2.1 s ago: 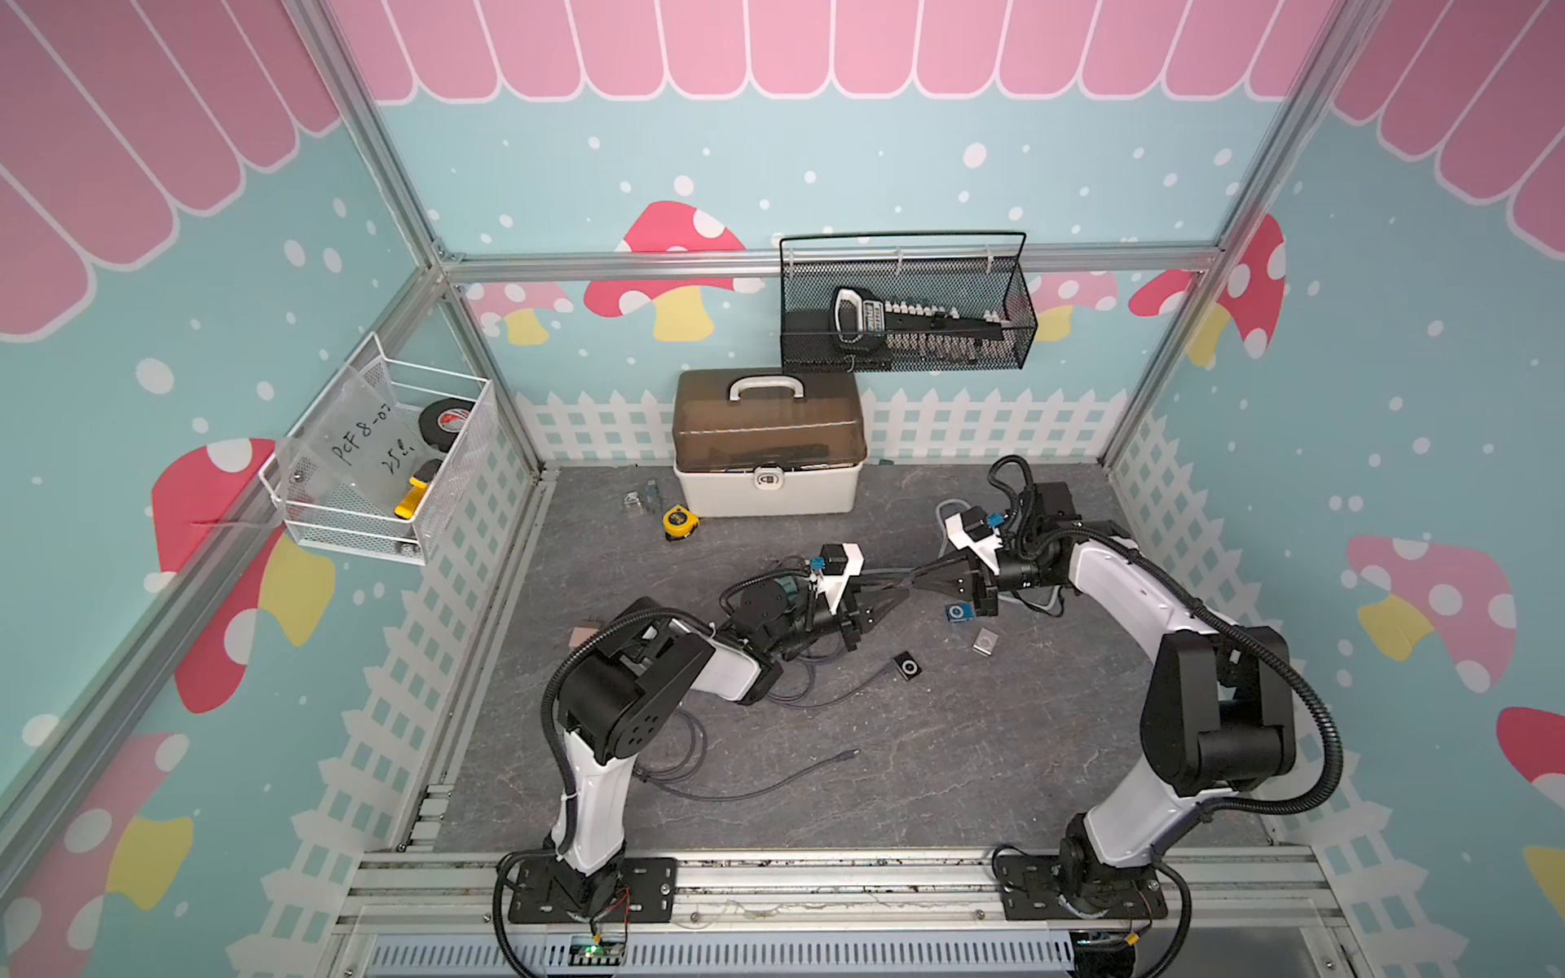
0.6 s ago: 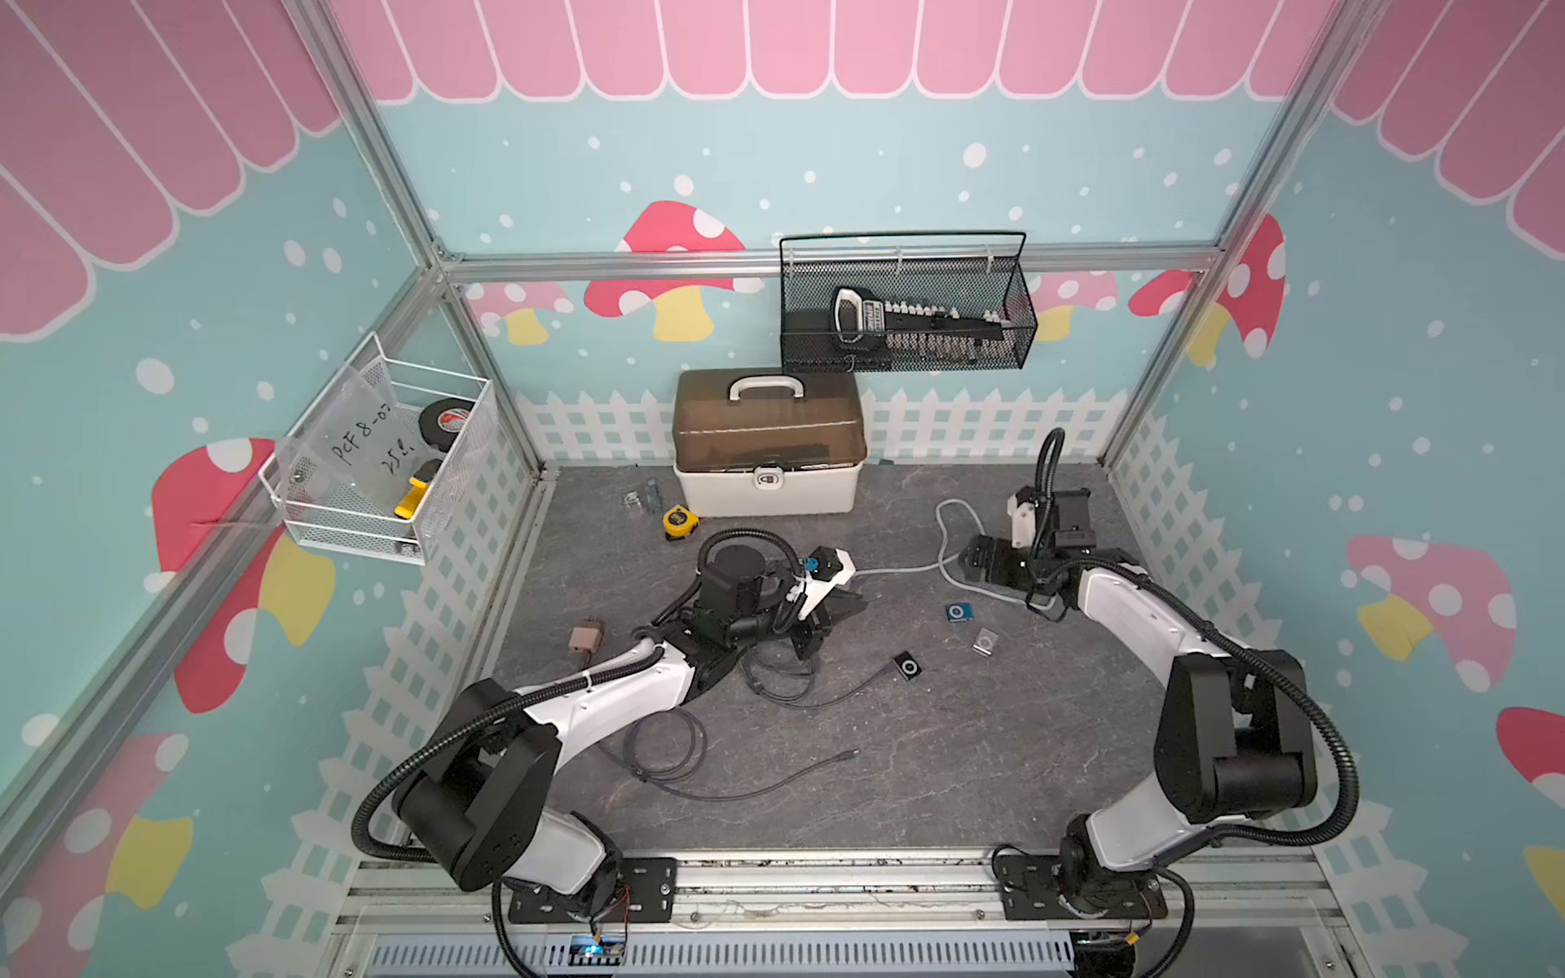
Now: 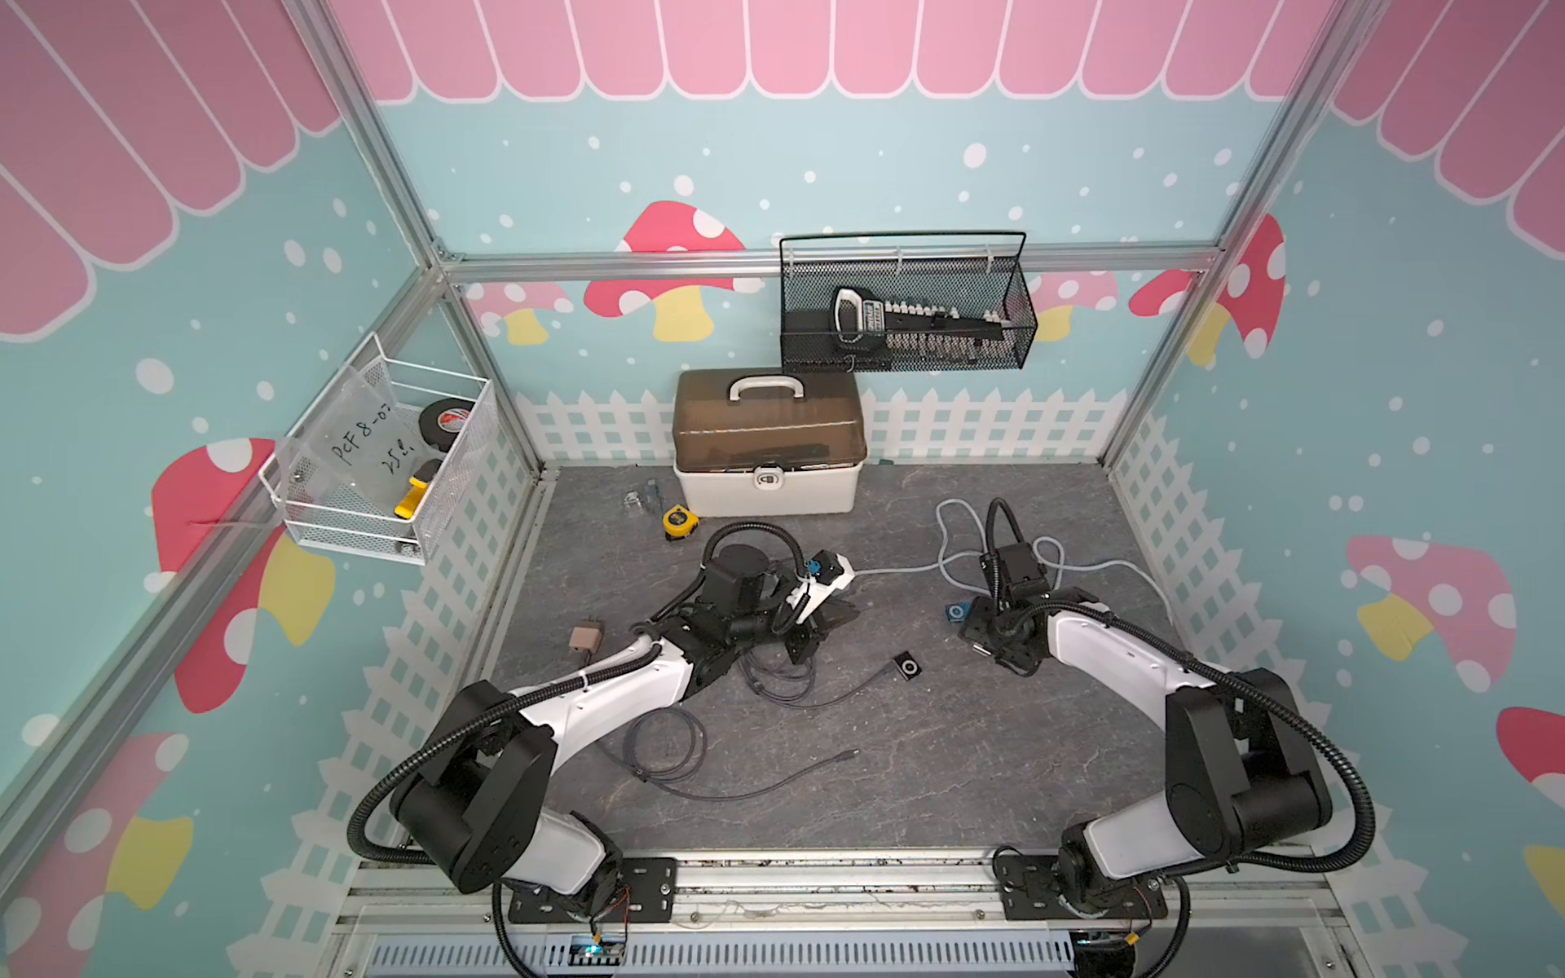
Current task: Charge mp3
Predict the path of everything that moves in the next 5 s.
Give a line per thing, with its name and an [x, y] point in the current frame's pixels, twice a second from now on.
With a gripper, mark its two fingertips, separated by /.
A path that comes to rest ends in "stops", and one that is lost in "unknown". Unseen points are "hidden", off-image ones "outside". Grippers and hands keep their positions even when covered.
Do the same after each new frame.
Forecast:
silver mp3 player: [983, 645] hidden hidden hidden hidden hidden hidden hidden hidden [905, 584] [903, 586]
robot's right gripper: [972, 629]/[1009, 648] [970, 641]/[1001, 660] [971, 642]/[991, 652] [955, 641]/[968, 645] [909, 633]/[929, 632] [910, 637]/[933, 633] [915, 636]/[934, 632] [917, 633]/[933, 631] [917, 631]/[929, 629] [914, 612]/[925, 608] [909, 602]/[920, 598]

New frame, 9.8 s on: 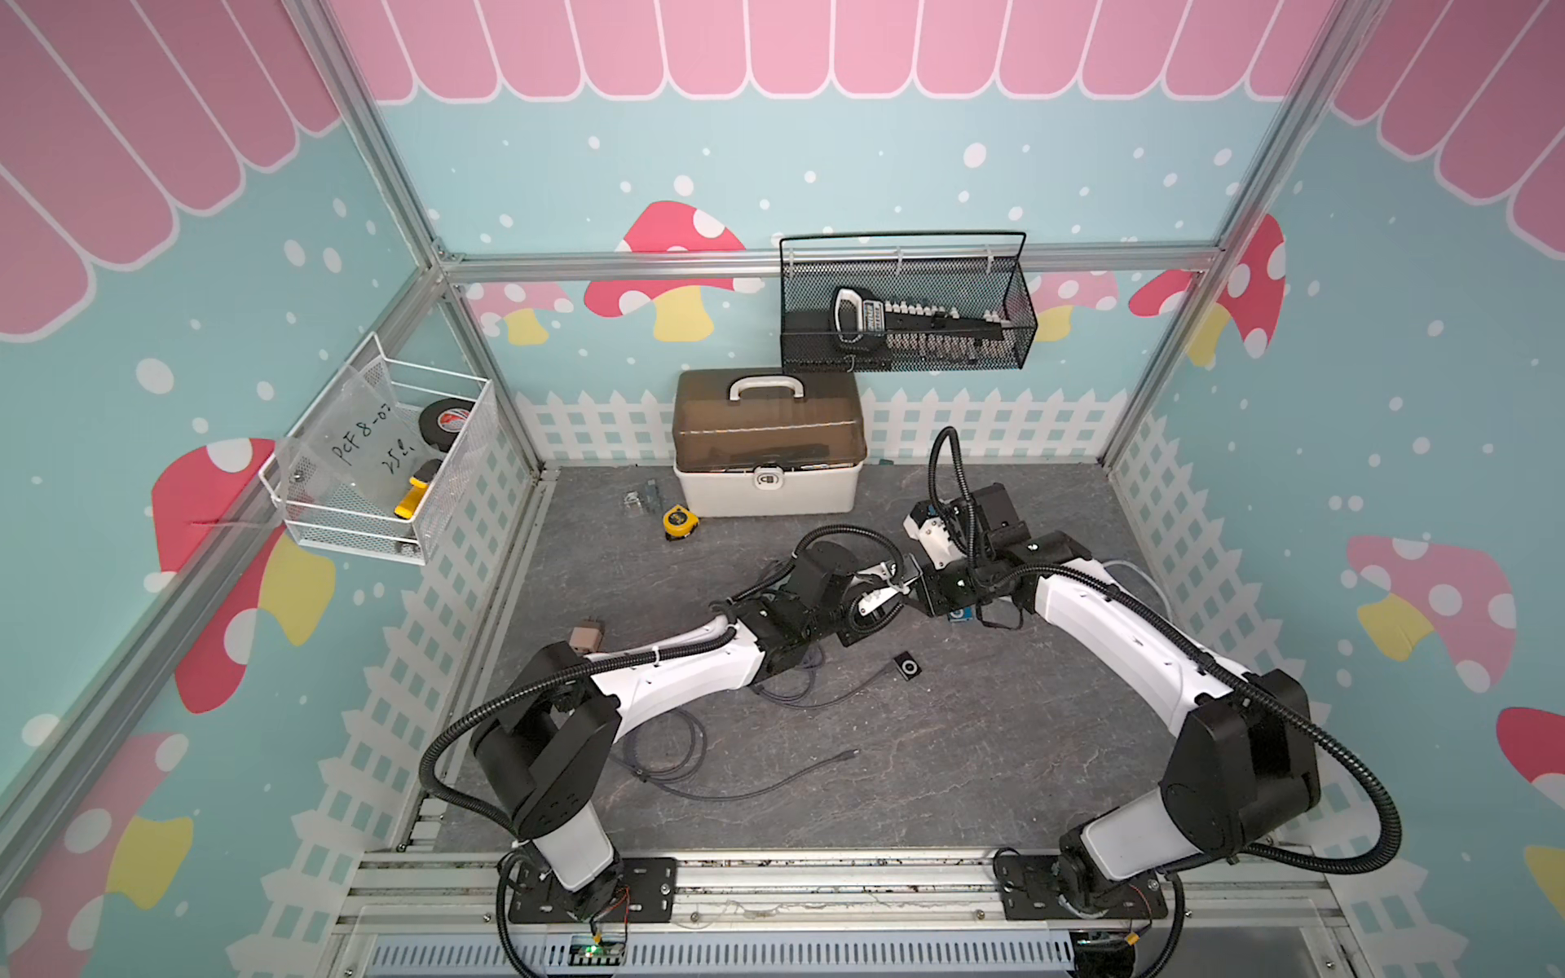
robot's right gripper: [904, 597]/[915, 594] [904, 600]/[914, 597] [906, 598]/[916, 596] [909, 601]/[920, 599] [916, 599]/[928, 596] [914, 601]/[926, 598] [903, 604]/[926, 595] [901, 598]/[929, 588] [922, 584]/[948, 572] stops

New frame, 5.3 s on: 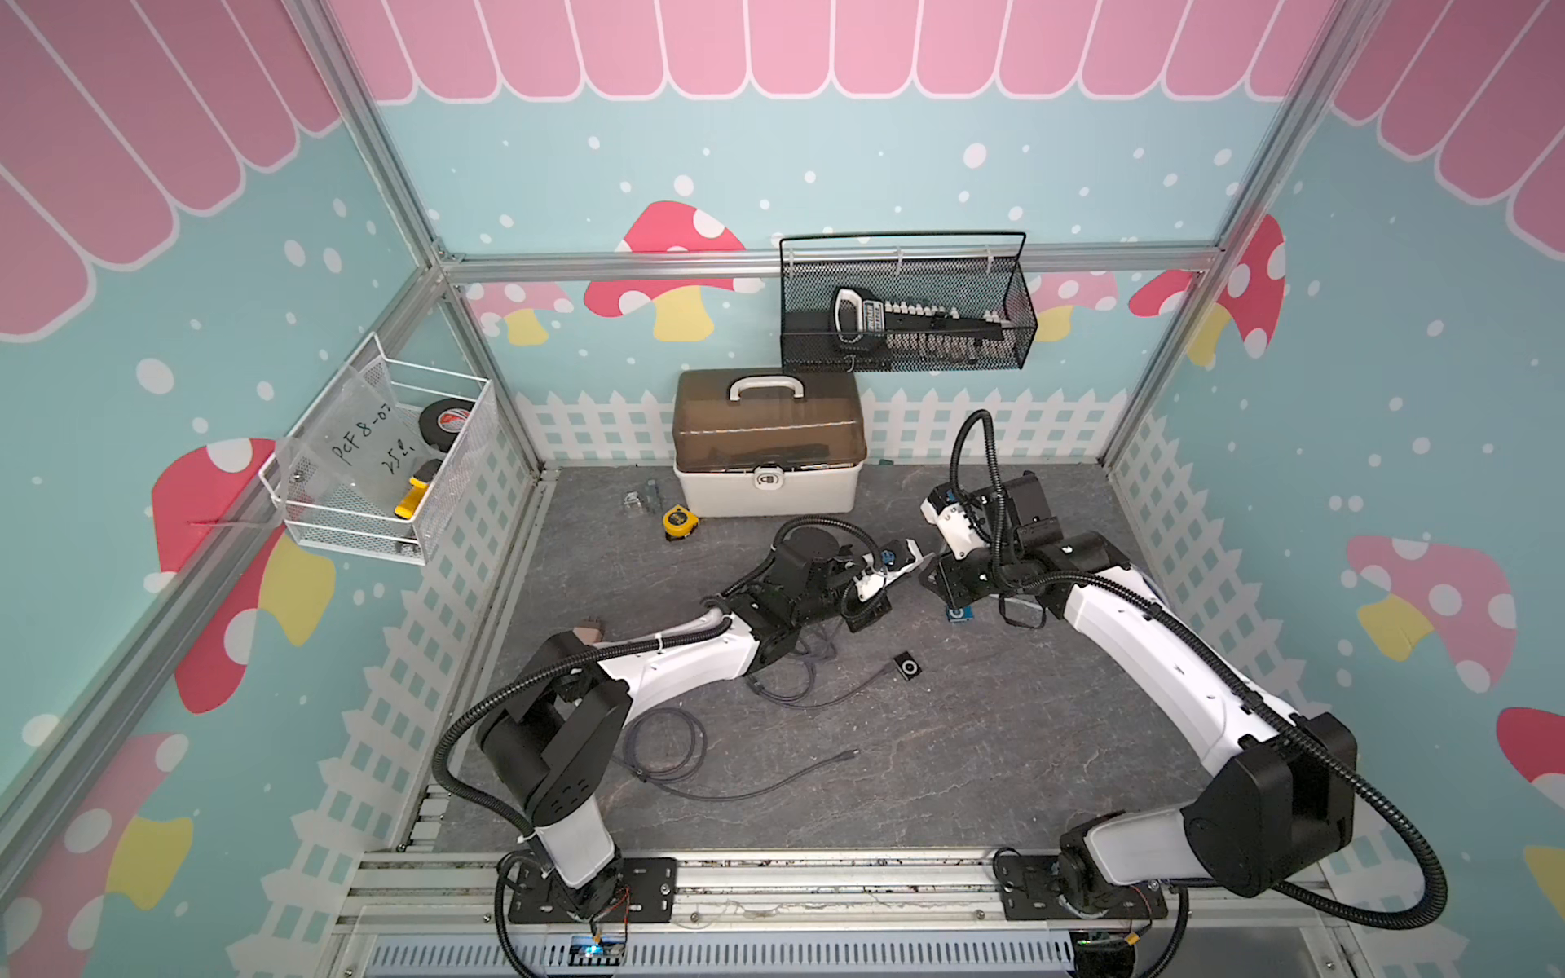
silver mp3 player: [922, 570] [924, 570] [927, 572] hidden hidden hidden [946, 643] stops
pink charger plug: [584, 638] [584, 638] [584, 638] [584, 638] [584, 638] [584, 638] hidden hidden hidden [587, 641] [653, 643]
robot's left gripper: [905, 574]/[905, 574] [908, 575]/[908, 576] [908, 577]/[908, 578] [906, 564]/[918, 586] [833, 499]/[857, 521] [789, 516]/[816, 531] [664, 559]/[697, 560] [573, 621]/[606, 611] [565, 634]/[599, 629] [577, 637]/[608, 633] [643, 635]/[672, 634]
robot's right gripper: [924, 578]/[936, 573] [923, 580]/[936, 575] [923, 583]/[936, 579] [930, 588]/[943, 587] [951, 631]/[964, 633] [943, 652]/[960, 655] [940, 636]/[976, 639] [942, 593]/[977, 588] stops

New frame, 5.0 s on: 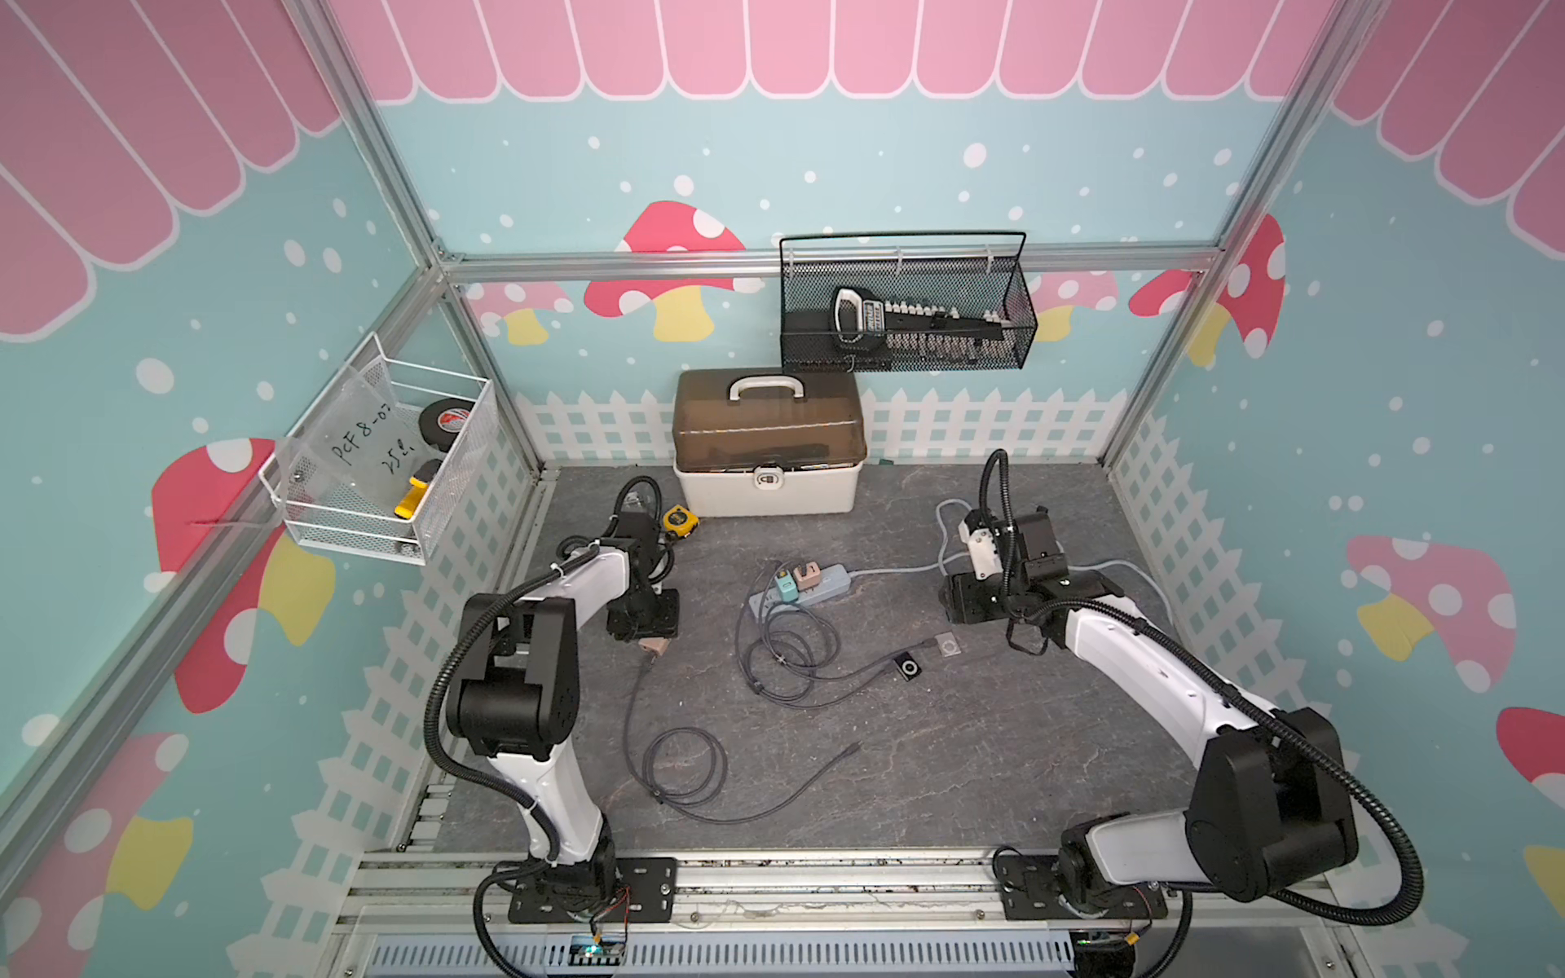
pink charger plug: [653, 643] [677, 660] [677, 663] hidden hidden hidden hidden hidden [755, 551] stops
grey charging cable: [704, 760] [716, 775] [716, 775] [725, 758] [733, 741] [740, 726] [742, 714] [744, 702] [746, 694] stops
robot's left gripper: [643, 635]/[672, 634] [649, 650]/[693, 644] [652, 651]/[693, 651] [654, 663]/[687, 670] [669, 641]/[688, 646] [684, 543]/[703, 550] [707, 541]/[725, 547] [731, 551]/[748, 557] [746, 557]/[764, 563] stops
robot's right gripper: [942, 595]/[979, 590] [931, 595]/[966, 589] [927, 594]/[962, 588] [927, 589]/[962, 583] [900, 586]/[926, 570] [840, 550]/[870, 496] [805, 557]/[816, 506] [778, 554]/[778, 510] [769, 559]/[763, 525] [765, 547]/[762, 530] [764, 543]/[763, 528]

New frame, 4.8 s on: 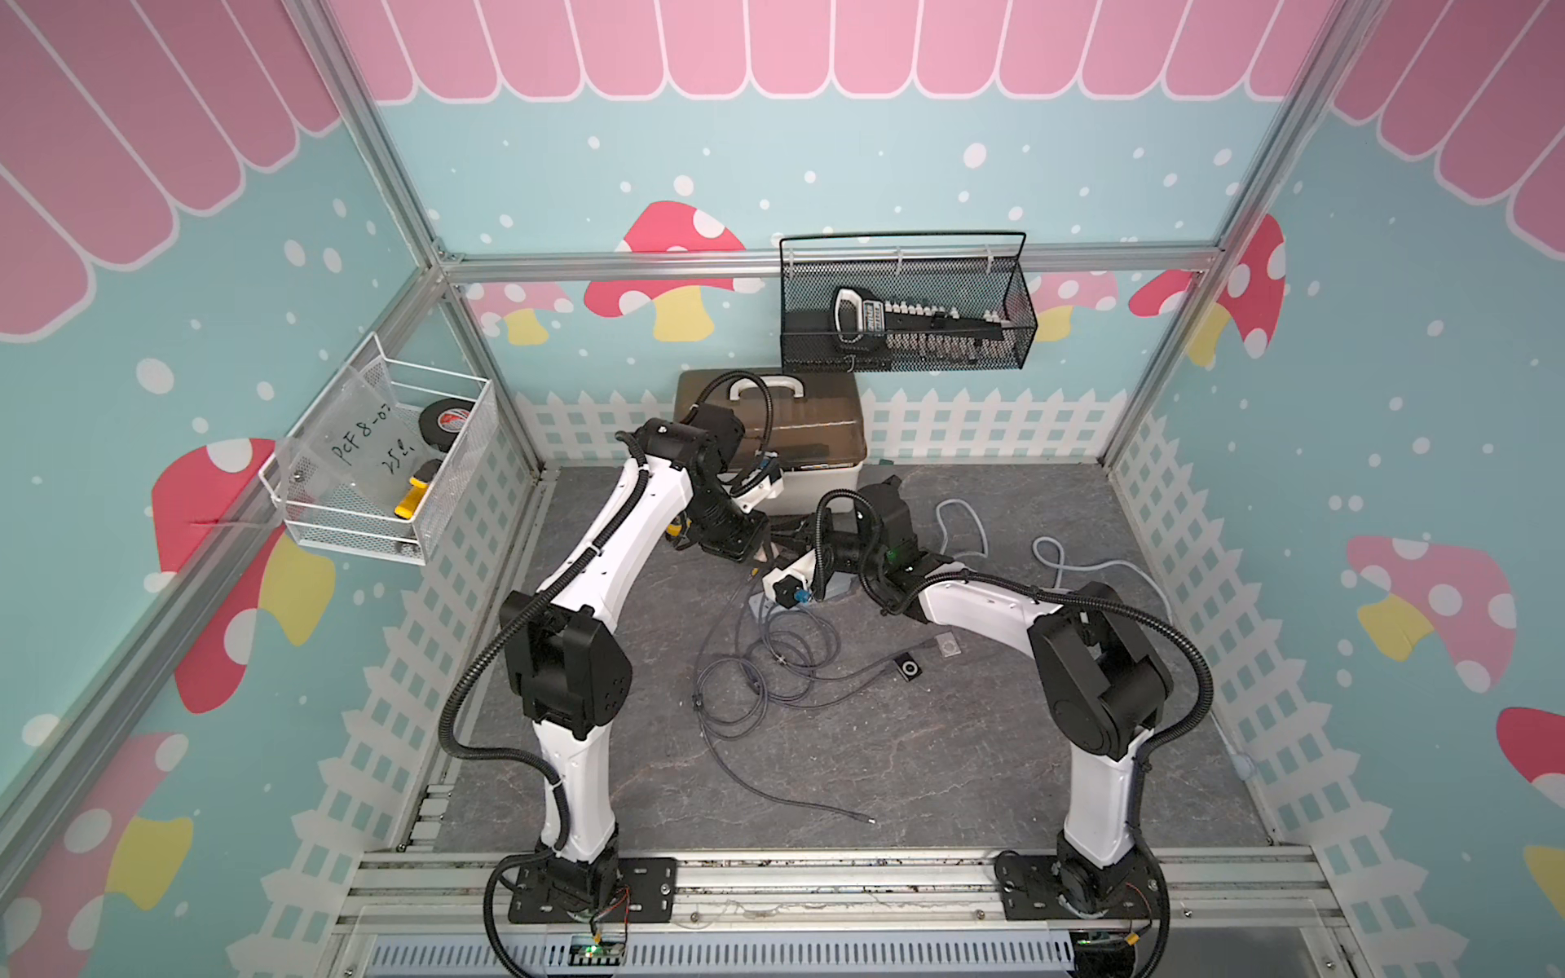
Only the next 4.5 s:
pink charger plug: [760, 553] [752, 546] [749, 539] [750, 532] [757, 534] [762, 532] [771, 523] [781, 501] [782, 507] [782, 521]
grey charging cable: [748, 694] [750, 680] [751, 669] [751, 660] [747, 654] [746, 651] [750, 646] [764, 638] stops
robot's left gripper: [748, 559]/[765, 565] [741, 545]/[762, 550] [737, 522]/[760, 526] [741, 511]/[761, 514] [745, 526]/[765, 529] [747, 529]/[767, 531] [751, 522]/[776, 526] [745, 516]/[774, 539] [752, 504]/[772, 538] [766, 517]/[773, 537]
robot's right gripper: [765, 546]/[762, 532] [757, 538]/[758, 522] [751, 522]/[754, 506] [751, 515]/[755, 500] [752, 526]/[764, 489] [754, 527]/[758, 506] [762, 525]/[765, 509] [770, 509]/[773, 493] [768, 522]/[769, 506] [768, 537]/[768, 521]

